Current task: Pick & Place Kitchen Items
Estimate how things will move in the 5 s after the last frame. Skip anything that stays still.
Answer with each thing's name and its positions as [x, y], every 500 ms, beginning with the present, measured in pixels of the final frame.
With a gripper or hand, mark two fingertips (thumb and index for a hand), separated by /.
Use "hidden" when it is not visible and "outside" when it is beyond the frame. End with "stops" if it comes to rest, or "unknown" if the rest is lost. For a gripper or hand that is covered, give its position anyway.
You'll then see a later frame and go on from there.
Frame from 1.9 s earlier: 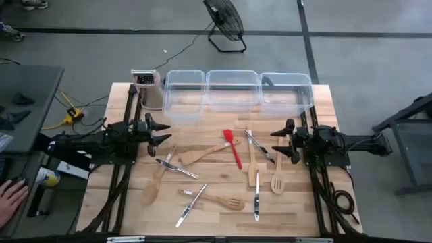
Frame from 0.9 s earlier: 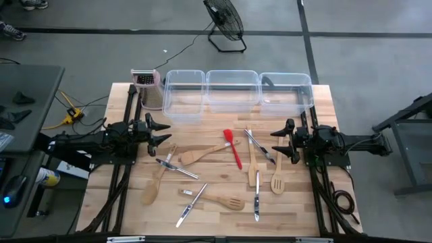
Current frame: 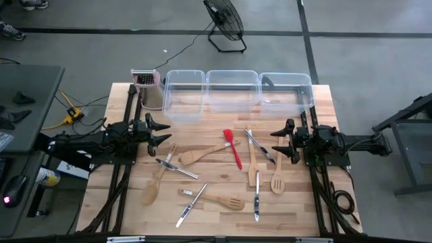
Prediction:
robot's left gripper: [171, 128]/[172, 135] [171, 128]/[172, 135] [171, 128]/[172, 135] [171, 128]/[172, 135] [171, 128]/[172, 135] [171, 127]/[172, 135] [170, 127]/[171, 135] [165, 133]/[165, 138] [166, 153]/[165, 157] [167, 161]/[166, 167] [164, 150]/[168, 155]

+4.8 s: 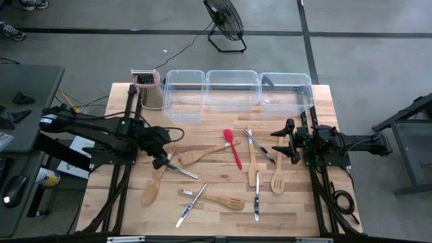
silver table knife: [178, 169] [178, 169] [178, 169] [178, 169] [178, 169] [178, 169] [175, 169] [174, 169] [180, 163] [197, 139] [218, 105]
robot's left gripper: [167, 155]/[170, 161] [167, 159]/[166, 167] [177, 159]/[173, 172] [179, 162]/[175, 173] [178, 163]/[173, 174] [175, 167]/[173, 173] [174, 169]/[173, 171] [173, 169]/[172, 170] [177, 166]/[176, 168] [199, 134]/[199, 136] [219, 99]/[220, 101]

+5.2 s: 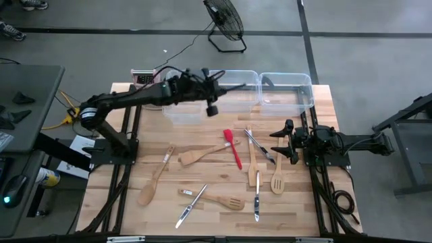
silver table knife: [225, 90] [236, 80] [228, 86] [228, 92] [229, 100] stops
hand on the right: outside [212, 239]/[231, 241] [209, 236]/[227, 238] [208, 235]/[226, 237] [208, 239]/[219, 240] outside outside outside outside outside outside
robot's left gripper: [225, 89]/[226, 90] [234, 79]/[235, 80] [228, 84]/[228, 86] [227, 86]/[229, 90] [230, 77]/[232, 81] [228, 77]/[230, 81] [207, 95]/[209, 99] [196, 107]/[198, 110] [189, 133]/[191, 136] [188, 155]/[191, 157] [196, 170]/[200, 172]

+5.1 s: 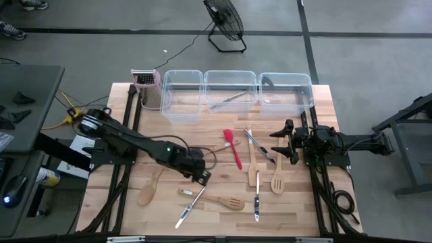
silver table knife: [191, 206] [191, 206] [191, 206] [191, 208] [191, 209] [190, 211] [190, 212] [190, 209] [195, 181] [202, 142] [206, 112]
robot's left gripper: [200, 174]/[203, 176] [201, 185]/[209, 190] [199, 188]/[206, 192] [198, 186]/[205, 191] [197, 188]/[204, 192] [199, 189]/[202, 191] [200, 190]/[201, 191] [203, 192]/[204, 193] [210, 164]/[211, 165] [216, 121]/[217, 122] [225, 83]/[226, 85]

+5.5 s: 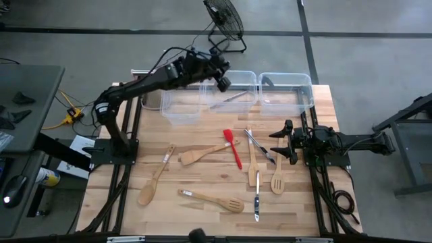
silver table knife: [211, 82] [214, 84] [218, 85] [221, 86] [227, 101] [228, 105] stops
robot's left gripper: [227, 63]/[228, 65] [230, 70]/[231, 72] [228, 76]/[229, 77] [226, 78]/[227, 80] [224, 80]/[226, 83] [223, 74]/[225, 77] [217, 73]/[219, 76] [193, 87]/[195, 91] [185, 103]/[186, 106] [179, 109]/[180, 113] [174, 114]/[176, 117]

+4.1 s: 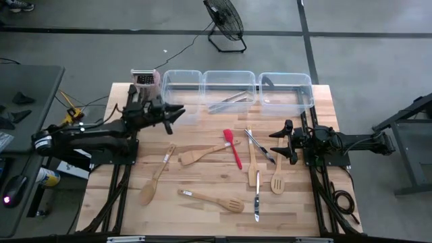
robot's left gripper: [184, 106]/[185, 109] [177, 110]/[178, 114] [174, 114]/[176, 118] [174, 118]/[175, 121] [172, 120]/[173, 123] [169, 117]/[171, 120] stops
robot's right gripper: [270, 148]/[269, 137] [270, 148]/[269, 137] [270, 148]/[269, 137] [270, 148]/[269, 137] [270, 148]/[269, 137] [270, 148]/[269, 137] [270, 148]/[269, 137] [270, 148]/[269, 136] [270, 148]/[268, 139] [269, 143]/[270, 137] [267, 138]/[274, 132]

